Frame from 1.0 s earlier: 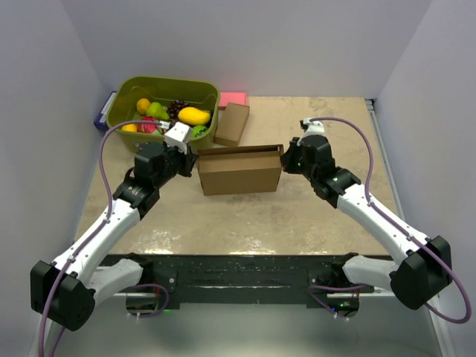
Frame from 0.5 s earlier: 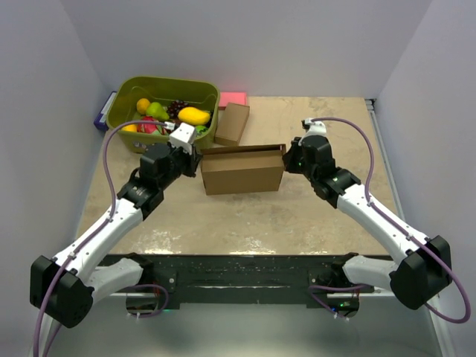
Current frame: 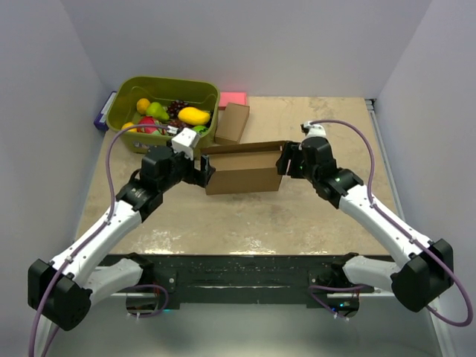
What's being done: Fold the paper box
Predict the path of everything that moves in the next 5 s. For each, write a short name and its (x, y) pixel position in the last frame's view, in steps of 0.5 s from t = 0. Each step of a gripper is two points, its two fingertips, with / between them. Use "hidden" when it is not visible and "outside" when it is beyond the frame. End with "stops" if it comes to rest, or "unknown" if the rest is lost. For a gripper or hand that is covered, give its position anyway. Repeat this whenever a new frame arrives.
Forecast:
robot's left gripper: (194, 159)/(215, 168) (186, 137)/(210, 143) (185, 141)/(208, 143) (185, 148)/(207, 148) (187, 157)/(208, 156) (186, 156)/(208, 155) (186, 155)/(206, 155) (188, 159)/(206, 159) (189, 162)/(206, 161) (182, 158)/(200, 156) (184, 158)/(201, 157)
robot's right gripper: (278, 162)/(295, 163) (278, 139)/(300, 141) (271, 135)/(292, 138) (275, 143)/(292, 146) (280, 151)/(293, 154) (275, 152)/(294, 155) (277, 153)/(294, 156) (280, 159)/(291, 160) (280, 161)/(291, 162) (282, 157)/(294, 158) (285, 156)/(296, 158)

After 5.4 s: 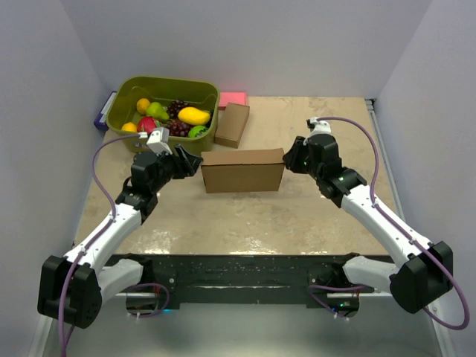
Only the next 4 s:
large brown cardboard box: (242, 170) (242, 170) (241, 169) (240, 168) (241, 169) (243, 177) (246, 183) stops
robot's left gripper: (188, 159)/(201, 158) (190, 162)/(201, 161) (193, 162)/(200, 162) (195, 162)/(199, 162) (196, 163)/(199, 163) (196, 170)/(202, 170) (181, 198)/(201, 197) (168, 170)/(191, 169) (156, 145)/(180, 146)
robot's right gripper: (285, 157)/(290, 157) (285, 158)/(288, 158) (283, 157)/(285, 157) (281, 155)/(282, 155) (282, 158)/(283, 158) (282, 172)/(285, 172) (283, 198)/(302, 197) (284, 174)/(302, 178) (329, 140)/(349, 147)

